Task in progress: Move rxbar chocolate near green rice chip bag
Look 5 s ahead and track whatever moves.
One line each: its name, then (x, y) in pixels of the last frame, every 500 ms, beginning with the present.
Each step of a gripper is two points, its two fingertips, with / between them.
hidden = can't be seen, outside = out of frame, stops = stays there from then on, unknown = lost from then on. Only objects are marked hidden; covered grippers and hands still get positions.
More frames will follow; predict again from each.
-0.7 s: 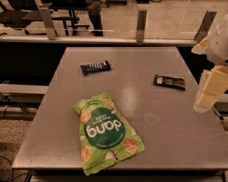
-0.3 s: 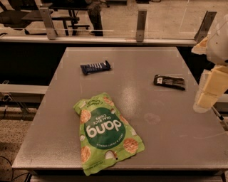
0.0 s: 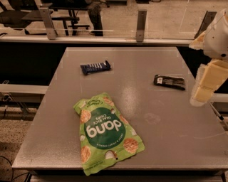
robot gripper: (196, 104)/(194, 91) (189, 91)/(188, 79) (187, 87)/(186, 75) (185, 88)/(185, 75) (185, 93)/(184, 78) (184, 95)/(183, 79) (182, 95)/(180, 79) (180, 95)/(178, 77) (177, 94)/(176, 76) (175, 88)/(172, 78) (173, 87)/(171, 79)

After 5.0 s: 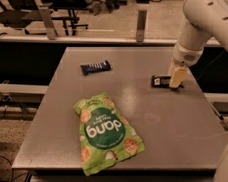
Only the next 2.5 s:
black chocolate rxbar: (167, 82) (158, 85) (149, 89) (142, 94) (137, 98) (138, 105)
robot gripper: (173, 87)/(171, 79) (164, 90)/(162, 82) (157, 94)/(154, 85) (150, 99)/(146, 89) (146, 103)/(141, 92) (145, 109)/(137, 93)

